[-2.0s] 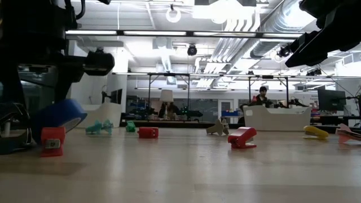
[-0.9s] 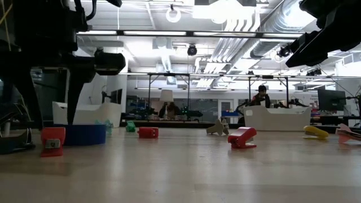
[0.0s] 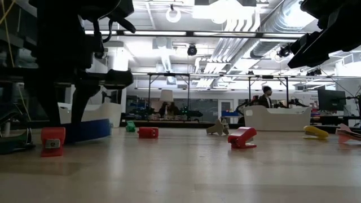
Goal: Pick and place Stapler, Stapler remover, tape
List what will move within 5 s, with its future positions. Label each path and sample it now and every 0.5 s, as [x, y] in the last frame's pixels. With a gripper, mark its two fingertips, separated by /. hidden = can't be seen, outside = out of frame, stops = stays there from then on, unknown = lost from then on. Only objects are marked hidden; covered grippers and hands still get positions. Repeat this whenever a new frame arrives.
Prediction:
blue tape roll: [83, 131] [91, 118] [91, 63] hidden hidden hidden hidden hidden hidden hidden hidden
robot's left gripper: [70, 141]/[60, 143] [80, 128]/[71, 129] [76, 69]/[67, 68] outside outside outside stops
robot's right gripper: [304, 58]/[291, 66] [304, 58]/[291, 66] [306, 59]/[292, 67] [307, 59]/[293, 68] [306, 59]/[293, 68] [306, 58]/[293, 68] [305, 58]/[292, 67] [305, 57]/[292, 67] [305, 57]/[292, 66] [303, 53]/[289, 61] [305, 48]/[290, 59]

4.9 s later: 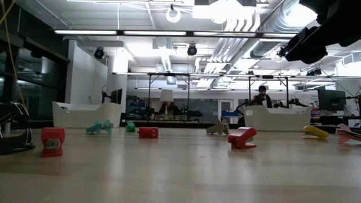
black staple remover: [12, 129] [12, 129] [12, 129] [12, 129] [12, 129] [12, 129] [12, 129] [15, 129] [73, 101] [94, 91] [103, 87]
robot's left gripper: outside outside outside [61, 43]/[46, 38] [38, 87]/[5, 81] [12, 116]/outside [17, 136]/outside [5, 139]/outside [80, 107]/[73, 111] [114, 70]/[114, 76] [102, 84]/[102, 88]
robot's right gripper: [302, 49]/[288, 59] [329, 43]/[307, 58] [335, 43]/[309, 56] outside/[332, 61] outside/[351, 82] outside/[360, 83] outside/[359, 83] outside/[359, 83] outside/[325, 57] [309, 47]/[288, 50] [279, 59]/[267, 59]

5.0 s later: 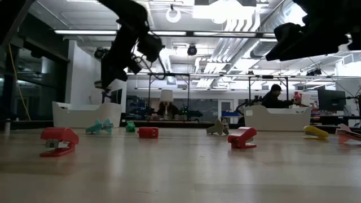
black staple remover: [103, 87] [100, 98] hidden hidden hidden hidden hidden hidden hidden hidden hidden
robot's left gripper: [102, 84]/[102, 88] [96, 98]/[99, 99] [95, 99]/[102, 100] [102, 93]/[105, 91] [107, 88]/[99, 83] [89, 107]/[71, 102] [110, 118]/[84, 114] [102, 133]/[72, 134] [107, 135]/[78, 137] [119, 131]/[94, 135] [110, 132]/[90, 134]
robot's right gripper: [279, 59]/[267, 59] [266, 74]/[259, 71] [262, 77]/[257, 75] [266, 82]/[262, 81] [270, 86]/[265, 85] [270, 86]/[266, 86] [272, 87]/[268, 87] [276, 91]/[271, 91] stops

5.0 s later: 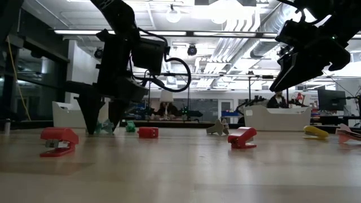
teal staple remover: [100, 127] [103, 116] [106, 106] [105, 95] [97, 92] [91, 95] [91, 96] [92, 96] hidden hidden hidden
robot's left gripper: [110, 132]/[90, 134] [101, 133]/[95, 133] [102, 121]/[97, 122] [110, 96]/[105, 96] [101, 93]/[99, 94] [90, 99]/[91, 99] [94, 100]/[96, 100] [93, 100]/[94, 100] [92, 99]/[94, 100] [98, 99]/[97, 98] [132, 85]/[127, 84]

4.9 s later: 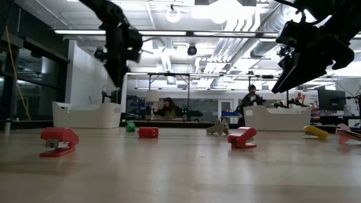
beige staple remover: [218, 127] [218, 127] [218, 127] [218, 127] [218, 127] [218, 127] [218, 127] [218, 126] [216, 121] [214, 115] [212, 104]
robot's left gripper: [121, 89]/[117, 87] [162, 81]/[155, 82] [163, 81]/[156, 83] [150, 76]/[143, 78] [150, 76]/[142, 78] [150, 76]/[143, 78] [150, 76]/[143, 78] [150, 77]/[142, 78] [150, 77]/[142, 78] [150, 76]/[143, 78] [159, 74]/[152, 75]
robot's right gripper: [279, 92]/[274, 93] [279, 96]/[277, 95] [259, 90]/[260, 91] [236, 116]/[240, 114] [232, 127]/[238, 125] [226, 134]/[233, 133] [219, 134]/[230, 136] [209, 131]/[220, 131] [213, 135]/[221, 134] [215, 135]/[218, 134] [206, 108]/[208, 106]

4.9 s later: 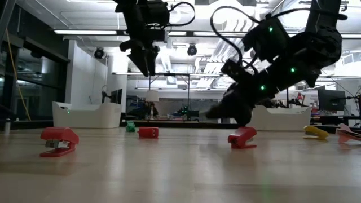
beige staple remover: [212, 111] [210, 78] [207, 44] [206, 34] [206, 33] [206, 34] [205, 37] [204, 39] [196, 47] [156, 73] [118, 91]
robot's left gripper: [153, 76]/[147, 77] [185, 55]/[178, 53] [208, 32]/[200, 33] [208, 33]/[201, 37] [208, 33]/[201, 36] [206, 34]/[203, 35] [205, 34]/[203, 35] [205, 36]/[203, 36] [192, 49]/[190, 51] [151, 69]/[149, 71] [113, 85]/[111, 87]
robot's right gripper: [207, 117]/[209, 114] [204, 71]/[207, 69] [204, 44]/[206, 43] [203, 36]/[206, 36] [204, 35]/[206, 35] [204, 36]/[206, 35] [204, 36]/[206, 35] [205, 40]/[210, 39] [207, 55]/[213, 54] [210, 66]/[216, 65] [211, 67]/[216, 66]

